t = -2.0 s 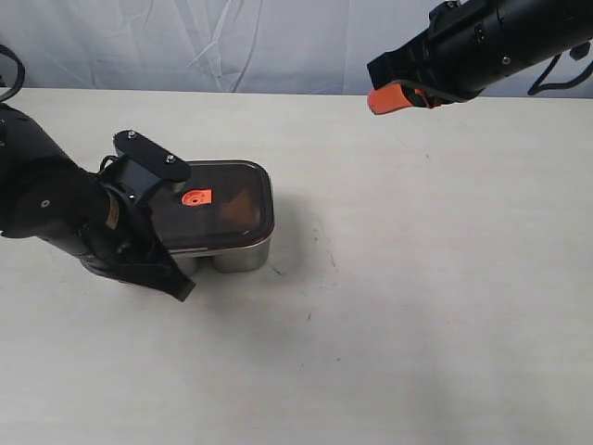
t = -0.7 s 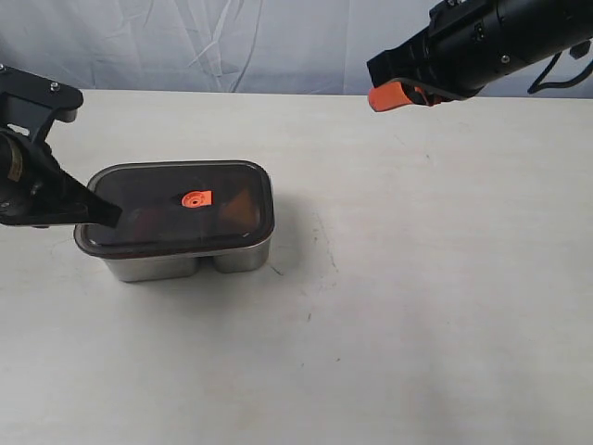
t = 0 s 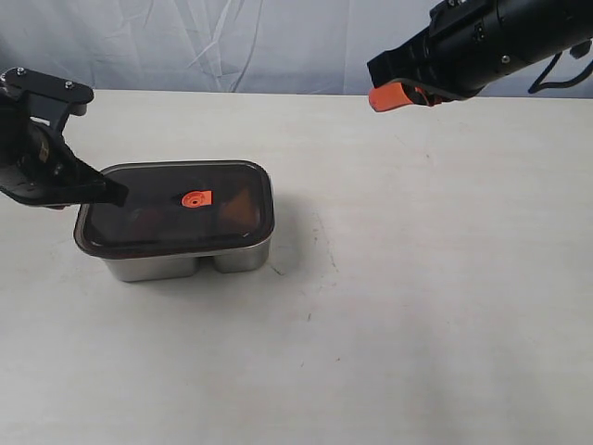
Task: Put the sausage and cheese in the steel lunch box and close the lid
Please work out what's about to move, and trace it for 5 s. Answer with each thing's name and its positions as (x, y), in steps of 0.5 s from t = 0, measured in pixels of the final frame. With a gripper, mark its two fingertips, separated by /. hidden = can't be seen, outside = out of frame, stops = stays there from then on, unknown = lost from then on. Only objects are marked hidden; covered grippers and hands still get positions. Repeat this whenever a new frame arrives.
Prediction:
robot's left gripper: (70, 194)/(71, 194) (64, 197)/(65, 197) (70, 199)/(70, 199) (81, 201)/(82, 201) (82, 196)/(82, 196) (81, 182)/(82, 182) (101, 179)/(102, 179) (104, 195)/(104, 195) (116, 217)/(117, 217) (122, 219)/(123, 219) (113, 200)/(114, 200)
robot's right gripper: (375, 100)/(375, 100) (376, 95)/(377, 95) (376, 96)/(377, 96) (376, 96)/(377, 96) (377, 96)/(377, 96) (367, 98)/(368, 98) (285, 152)/(285, 152) (252, 147)/(253, 147) (244, 183)/(244, 183) (243, 187)/(243, 187) (248, 190)/(248, 190)

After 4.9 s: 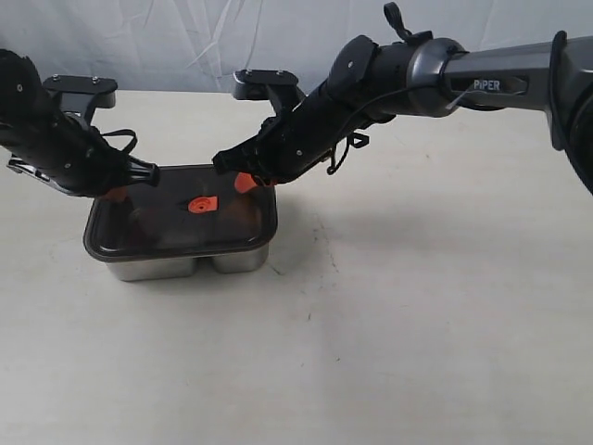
robot's left gripper: (116, 199)/(116, 199) (116, 197)/(117, 197) (93, 135)/(93, 135) outside outside outside outside outside outside outside outside
robot's right gripper: (248, 191)/(249, 190) (247, 191)/(248, 191) (264, 101)/(264, 100) (417, 163)/(417, 162) (504, 158)/(505, 157) outside outside outside stops

